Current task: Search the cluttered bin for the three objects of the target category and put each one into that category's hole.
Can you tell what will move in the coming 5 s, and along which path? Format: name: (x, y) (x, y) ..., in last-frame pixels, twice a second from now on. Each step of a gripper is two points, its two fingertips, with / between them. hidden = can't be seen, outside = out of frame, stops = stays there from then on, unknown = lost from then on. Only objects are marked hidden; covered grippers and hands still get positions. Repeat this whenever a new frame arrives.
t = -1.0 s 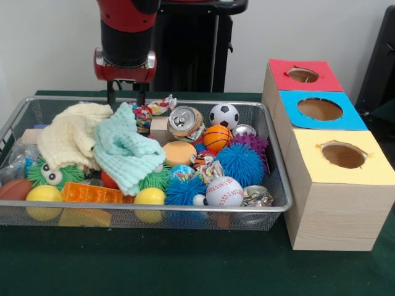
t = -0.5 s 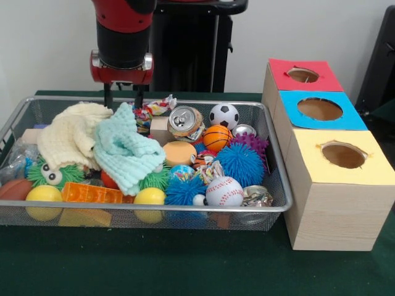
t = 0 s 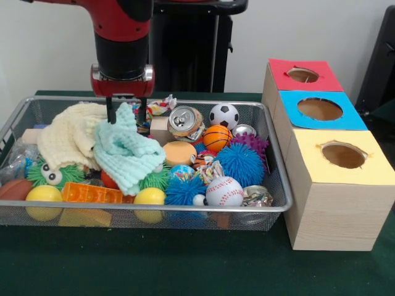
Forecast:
mint green knitted cloth: (127, 150) (128, 153) (135, 155) (140, 155) (140, 154) (137, 153) (135, 152) (135, 152) (135, 153) (136, 153) (138, 155)
gripper: (135, 122)/(113, 123) (152, 140)/(130, 142) (176, 160)/(155, 163) (177, 159)/(156, 161) (180, 156)/(160, 158) (178, 148)/(157, 149) (182, 137)/(161, 139) (194, 138)/(174, 140) (195, 141)/(174, 143) (202, 158)/(181, 160) (205, 162)/(185, 164)

